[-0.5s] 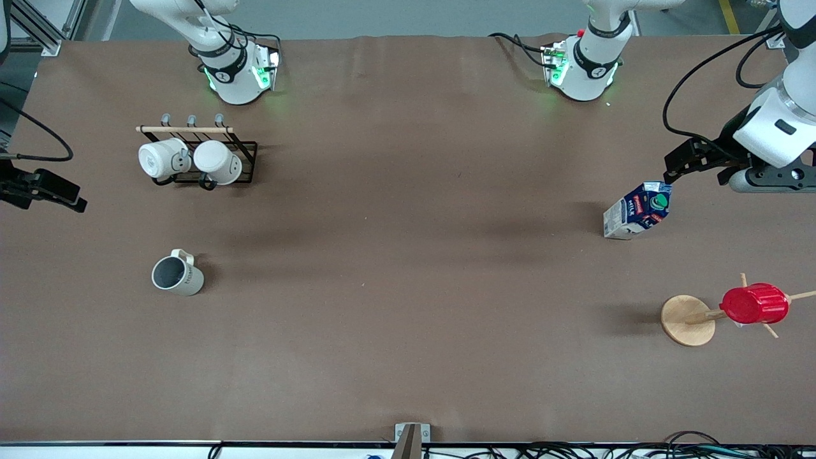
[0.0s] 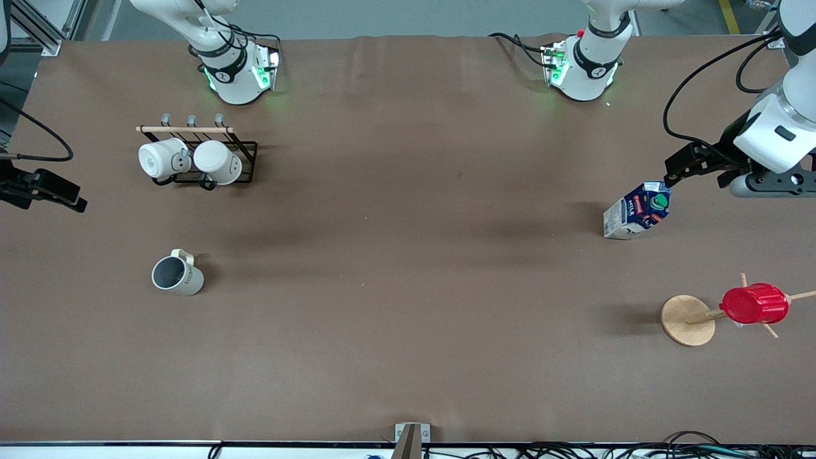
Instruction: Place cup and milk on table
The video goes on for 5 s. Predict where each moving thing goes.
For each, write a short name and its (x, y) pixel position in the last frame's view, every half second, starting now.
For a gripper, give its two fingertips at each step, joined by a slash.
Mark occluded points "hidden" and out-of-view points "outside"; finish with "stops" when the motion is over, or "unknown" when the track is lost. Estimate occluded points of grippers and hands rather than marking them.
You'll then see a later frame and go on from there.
grey mug: (177, 273) (177, 273) (177, 273) (177, 273) (177, 273) (183, 277) (232, 264) (283, 250) (339, 237) (389, 226) (393, 223)
blue and white milk carton: (636, 210) (636, 210) (636, 210) (636, 210) (636, 210) (636, 210) (635, 211) (629, 214) (610, 224) (586, 233) (534, 231)
robot's left gripper: (668, 184)/(717, 184) (687, 196)/(733, 194) (668, 208)/(708, 207) (657, 210)/(693, 210) (646, 210)/(682, 210) (636, 207)/(670, 208) (635, 207)/(664, 208) (645, 211)/(656, 211) (650, 222)/(654, 222) (601, 229)/(605, 229) (548, 227)/(552, 227)
robot's right gripper: (32, 204)/(82, 207) (69, 223)/(115, 227) (102, 258)/(141, 260) (136, 264)/(171, 265) (154, 271)/(179, 272) (165, 279)/(166, 279) (183, 272)/(185, 272) (279, 247)/(281, 247) (357, 228)/(358, 228) (375, 223)/(377, 223) (374, 222)/(383, 224)

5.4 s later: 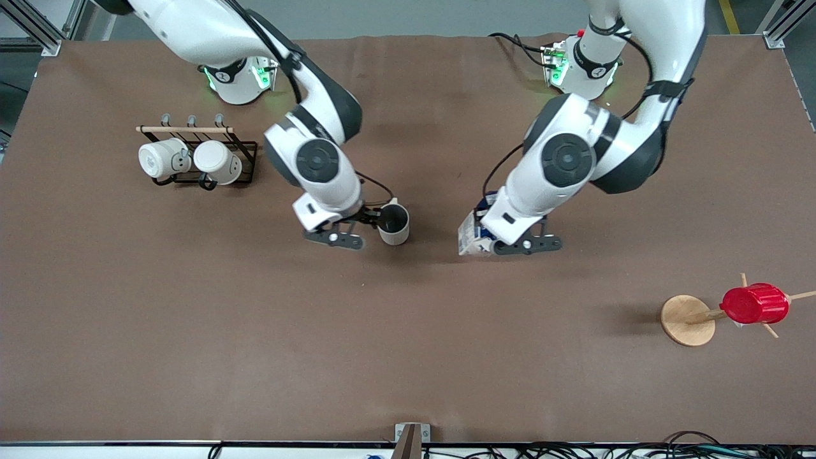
blue and white milk carton: (482, 227) (459, 226) (442, 223) (437, 219) hidden hidden (437, 213) stops
robot's left gripper: (494, 224)/(498, 223) (461, 226)/(465, 225) (448, 222)/(452, 222) (443, 215)/(447, 215) (438, 213)/(446, 212) (422, 213)/(454, 211) (462, 220)/(505, 211) (560, 215)/(606, 209) (633, 201)/(683, 201) (684, 175)/(737, 175) (686, 164)/(739, 165)
robot's right gripper: (341, 219)/(373, 225) (216, 233)/(258, 237) (74, 223)/(123, 220) (42, 210)/(94, 207) (43, 207)/(95, 204) (42, 207)/(94, 204) (39, 207)/(92, 204) (40, 206)/(92, 204) (40, 197)/(92, 197) (38, 196)/(90, 196) (33, 195)/(85, 196)

